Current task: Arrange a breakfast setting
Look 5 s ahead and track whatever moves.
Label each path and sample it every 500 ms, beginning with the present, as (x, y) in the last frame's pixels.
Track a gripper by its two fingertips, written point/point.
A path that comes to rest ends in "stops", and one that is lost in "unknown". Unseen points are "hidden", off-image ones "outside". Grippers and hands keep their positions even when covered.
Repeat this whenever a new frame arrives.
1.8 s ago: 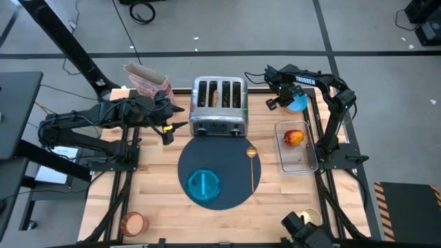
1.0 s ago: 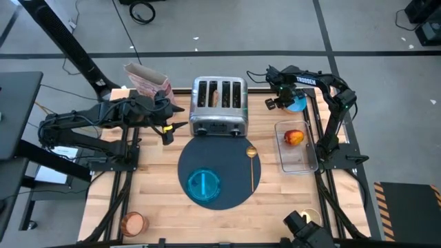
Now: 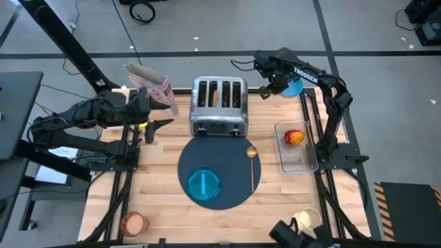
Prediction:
light blue bowl: (291, 85) (275, 102) (262, 153) (231, 169) (226, 163) (222, 158) (220, 158) (220, 161) stops
robot's left gripper: (171, 108)/(174, 121) (164, 117)/(164, 130) (164, 123)/(162, 136) (163, 128)/(161, 140) (163, 130)/(161, 142) (163, 129)/(161, 142) (163, 130)/(161, 142) (163, 130)/(161, 142) (163, 131)/(161, 143) (162, 134)/(159, 146) (167, 155)/(163, 166)
robot's right gripper: (278, 93)/(279, 93) (257, 106)/(258, 106) (249, 166)/(250, 165) (231, 184)/(231, 183) (236, 170)/(236, 169) (230, 165)/(230, 164) (230, 168)/(230, 167) (232, 172)/(231, 171) (229, 173)/(226, 170) (224, 181)/(220, 175) (199, 193)/(196, 186)

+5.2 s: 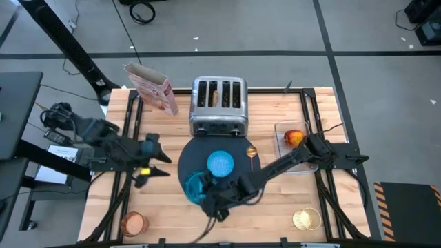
light blue bowl: (220, 163) (220, 163) (220, 163) (220, 163) (218, 166) (216, 167) (216, 167) (216, 167) (216, 167) (217, 173) (219, 177)
round dark tray: (219, 171) (219, 171) (219, 171) (219, 171) (217, 173) (216, 174) (216, 174) (216, 174) (216, 174) (217, 179) (218, 183)
translucent teal plate: (201, 187) (200, 188) (199, 188) (198, 189) (196, 192) (193, 194) (192, 195) (192, 196) (192, 196) (193, 203) (195, 209)
gold spoon: (252, 165) (252, 165) (252, 165) (252, 165) (249, 167) (248, 168) (248, 168) (248, 168) (248, 168) (249, 173) (250, 176)
robot's left gripper: (172, 163)/(170, 176) (187, 182)/(187, 188) (200, 184)/(200, 184) (199, 186)/(199, 187) (195, 190)/(195, 190) (193, 193)/(193, 193) (192, 194)/(192, 194) (185, 184)/(185, 189) (185, 175)/(185, 181) stops
robot's right gripper: (202, 202)/(199, 195) (223, 212)/(223, 204) (227, 213)/(228, 213) (229, 215)/(229, 215) (228, 214)/(228, 213) (227, 213)/(227, 212) (225, 208)/(225, 208) (223, 212)/(223, 212) (222, 199)/(222, 199) (226, 206)/(226, 206) (229, 213)/(229, 213)

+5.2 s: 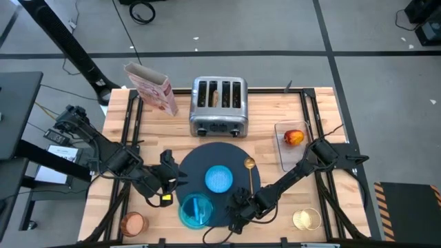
translucent teal plate: (196, 211) (199, 210) (202, 209) (204, 211) (208, 215) (206, 214) (206, 214) (205, 211) (204, 209) stops
gold spoon: (251, 177) (251, 173) (250, 167) (251, 169) (253, 170) (253, 171) (253, 171) (255, 173) stops
robot's left gripper: (188, 177)/(188, 183) (188, 177)/(188, 183) (187, 176)/(187, 183) (186, 177)/(186, 183) (186, 177)/(186, 184) (179, 169)/(180, 174) (184, 168)/(185, 170) (187, 162)/(187, 164) (191, 157)/(191, 159) (191, 153)/(192, 155) (185, 161)/(186, 164)
robot's right gripper: (230, 212)/(230, 212) (232, 206)/(232, 206) (233, 203)/(233, 203) (237, 201)/(237, 201) (240, 204)/(240, 204) (241, 201)/(241, 201) (251, 209)/(251, 209) (248, 212)/(248, 212) (240, 217)/(240, 217) (236, 210)/(236, 210) (221, 175)/(221, 175)

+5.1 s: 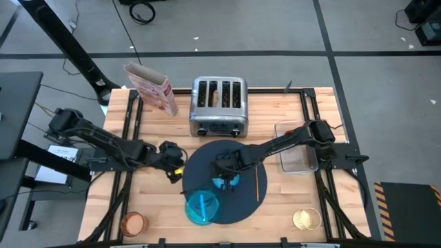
robot's left gripper: (184, 162)/(185, 164) (187, 167)/(188, 169) (187, 167)/(188, 168) (187, 166)/(188, 168) (189, 166)/(191, 170) (182, 151)/(185, 158) (182, 144)/(184, 151) (182, 142)/(184, 149) (178, 137)/(180, 144) (173, 133)/(173, 140) (167, 130)/(168, 137)
robot's right gripper: (220, 175)/(220, 175) (216, 179)/(216, 179) (215, 181)/(215, 181) (214, 175)/(214, 175) (206, 115)/(209, 111) (211, 94)/(218, 92) (211, 92)/(217, 91) (212, 95)/(218, 94) (213, 93)/(214, 93) (213, 88)/(214, 87) (215, 87)/(216, 87)

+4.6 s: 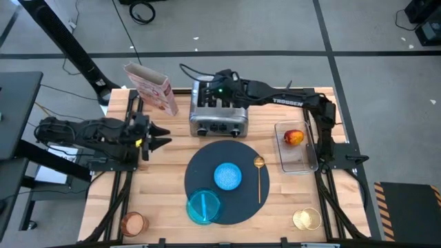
slice of toast: hidden hidden (205, 146) (199, 192) (196, 214) (200, 209) stops
robot's left gripper: (171, 132)/(172, 140) (167, 130)/(167, 137) (167, 132)/(166, 139) (167, 137)/(166, 144) (165, 156)/(163, 163) (164, 167)/(162, 174) (164, 167)/(162, 174) (167, 183)/(162, 190) (155, 220)/(149, 229) (145, 244)/outside outside
robot's right gripper: (214, 85)/(214, 85) (214, 92)/(214, 92) (210, 144)/(210, 143) (198, 201)/(198, 201) (200, 217)/(200, 217) (203, 213)/(203, 212) (206, 217)/(203, 213) (207, 220)/(203, 215) (205, 214)/(204, 207) (204, 216)/(205, 206) (206, 224)/(207, 209)

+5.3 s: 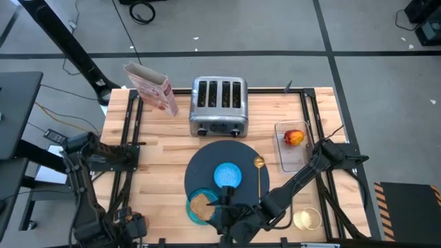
copper-coloured cup: (134, 224) (134, 224) (134, 224) (134, 224) (134, 224) (141, 218) (151, 210) (169, 193) (188, 171) hidden hidden
robot's left gripper: (135, 235)/(136, 245) (134, 231)/(136, 242) (132, 228)/(134, 238) (131, 232)/(131, 242) (134, 233)/(135, 237) (138, 232)/(139, 233) (150, 221)/(150, 222) (168, 201)/(168, 202) (185, 178)/(185, 179) (200, 158)/(200, 158) (206, 157)/(206, 158)
robot's right gripper: (205, 220)/(206, 204) (226, 202)/(226, 186) (227, 195)/(227, 179) (227, 195)/(227, 179) (227, 195)/(227, 179) (227, 195)/(227, 180) (230, 194)/(229, 179) (238, 194)/(237, 179) (249, 195)/(248, 180) (253, 197)/(252, 181) (250, 193)/(251, 177)

